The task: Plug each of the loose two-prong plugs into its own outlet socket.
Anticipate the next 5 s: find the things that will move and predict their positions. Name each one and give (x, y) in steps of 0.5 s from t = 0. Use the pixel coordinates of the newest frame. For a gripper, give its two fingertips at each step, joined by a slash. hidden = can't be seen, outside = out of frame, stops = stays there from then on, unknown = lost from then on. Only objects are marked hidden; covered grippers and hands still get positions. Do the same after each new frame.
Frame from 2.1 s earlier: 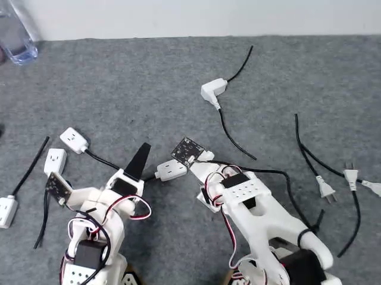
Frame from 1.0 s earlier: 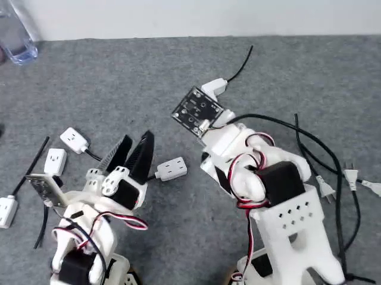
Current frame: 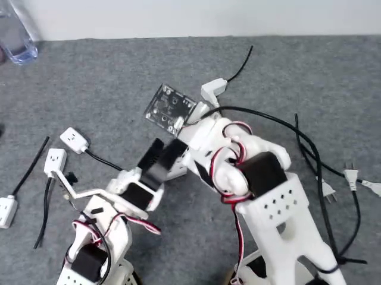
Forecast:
left gripper: (181, 141)/(158, 140) (165, 149)/(151, 144) (165, 152)/(151, 147) (175, 138)/(155, 143) (178, 135)/(155, 142) (179, 136)/(155, 142) (178, 136)/(156, 142) (178, 135)/(157, 142) (174, 148)/(161, 147) (175, 143)/(148, 159) (172, 143)/(145, 159)
right gripper: (180, 151)/(186, 144) (171, 161)/(176, 153) (168, 171)/(173, 163) (164, 176)/(169, 167) (166, 178)/(170, 170) (169, 180)/(174, 172) (173, 182)/(177, 174) (177, 184)/(182, 176) (208, 186)/(213, 178) (254, 187)/(258, 179) (281, 164)/(286, 156)

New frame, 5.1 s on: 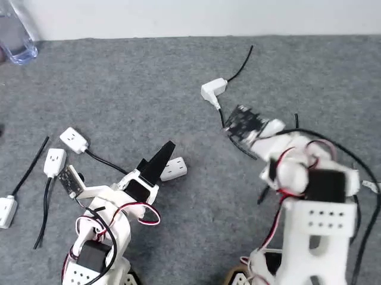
white two-prong plug: (374, 188) (374, 188) (374, 188) (374, 188) hidden hidden hidden hidden hidden (361, 205) (361, 205)
left gripper: (171, 142)/(144, 159) (171, 142)/(144, 159) (171, 142)/(144, 159) (171, 142)/(144, 159) (171, 142)/(144, 159) (171, 142)/(144, 159) (171, 142)/(144, 159) (171, 142)/(144, 159) (171, 142)/(144, 159) (174, 143)/(147, 160) (175, 143)/(152, 156)
right gripper: (287, 159)/(292, 151) (303, 151)/(310, 146) (320, 144)/(328, 141) (332, 143)/(343, 142) (336, 154)/(352, 154) (342, 175)/(360, 172) (343, 176)/(358, 174) (345, 178)/(357, 175) (329, 166)/(338, 162) (272, 154)/(279, 147) (209, 159)/(214, 150)

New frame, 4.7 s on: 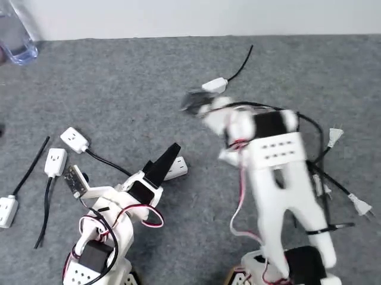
white two-prong plug: hidden hidden hidden hidden hidden hidden hidden (219, 156) (222, 168) (224, 178) (221, 176)
left gripper: (177, 144)/(151, 160) (174, 142)/(154, 153) (170, 146)/(154, 153) (171, 145)/(154, 153) (170, 147)/(153, 152) (172, 145)/(153, 153) (173, 142)/(153, 153) (173, 139)/(151, 155) (173, 138)/(150, 156) (177, 147)/(149, 164) (179, 155)/(149, 173)
right gripper: (232, 154)/(238, 146) (194, 162)/(198, 153) (182, 161)/(185, 153) (182, 160)/(186, 151) (185, 160)/(189, 152) (190, 160)/(194, 151) (197, 159)/(202, 151) (212, 160)/(215, 152) (221, 172)/(224, 164) (222, 182)/(226, 174) (220, 180)/(223, 172)

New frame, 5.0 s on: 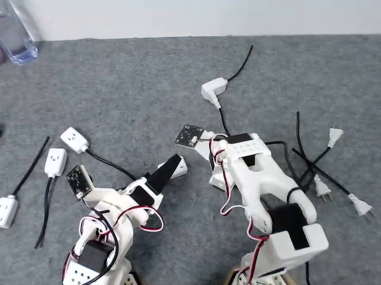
white two-prong plug: (221, 176) (221, 175) (218, 174) (216, 174) (215, 173) (213, 169) hidden hidden hidden hidden hidden
left gripper: (179, 155)/(149, 173) (179, 155)/(149, 173) (178, 154)/(149, 172) (178, 152)/(149, 170) (178, 152)/(149, 170) (185, 154)/(155, 171) (183, 158)/(157, 171) (182, 159)/(157, 171) (181, 159)/(157, 171) (181, 160)/(158, 170) (181, 160)/(158, 168)
right gripper: (220, 180)/(223, 172) (219, 179)/(223, 171) (217, 179)/(220, 170) (214, 178)/(218, 169) (214, 178)/(217, 169) (211, 173)/(214, 165) (194, 177)/(198, 169) (188, 175)/(192, 166) (185, 170)/(189, 162) stops

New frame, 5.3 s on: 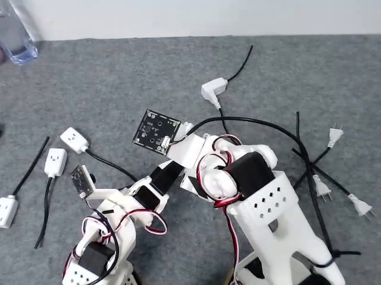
left gripper: (180, 161)/(158, 167) (180, 160)/(158, 166) (180, 160)/(158, 166) (177, 153)/(152, 166) (173, 147)/(146, 166) (174, 163)/(150, 180) (149, 163)/(138, 180) stops
right gripper: (185, 172)/(189, 164) (185, 172)/(189, 163) (185, 172)/(189, 163) (193, 169)/(197, 160) (201, 166)/(205, 157) (201, 166)/(202, 157) (201, 156)/(198, 147) (194, 159)/(191, 151) (188, 163)/(185, 154) (185, 166)/(182, 158) (183, 169)/(180, 161)

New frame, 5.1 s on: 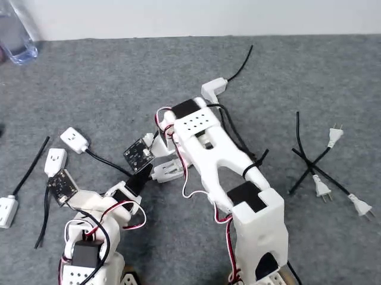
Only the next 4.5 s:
white two-prong plug: (182, 166) (199, 158) (204, 168) (208, 176) (207, 178) stops
left gripper: (150, 164)/(138, 180) (149, 162)/(138, 179) (136, 163)/(110, 181) (116, 164)/(78, 184) (81, 159)/(39, 183) (113, 155)/(63, 160) (136, 172)/(106, 159) (158, 189)/(149, 159) (165, 193)/(156, 160) (171, 197)/(163, 162)
right gripper: (183, 170)/(180, 162) (200, 163)/(198, 154) (204, 172)/(206, 163) (207, 180)/(213, 170) (213, 180)/(225, 166) (233, 174)/(250, 164) (243, 169)/(261, 163) (253, 164)/(271, 162) stops

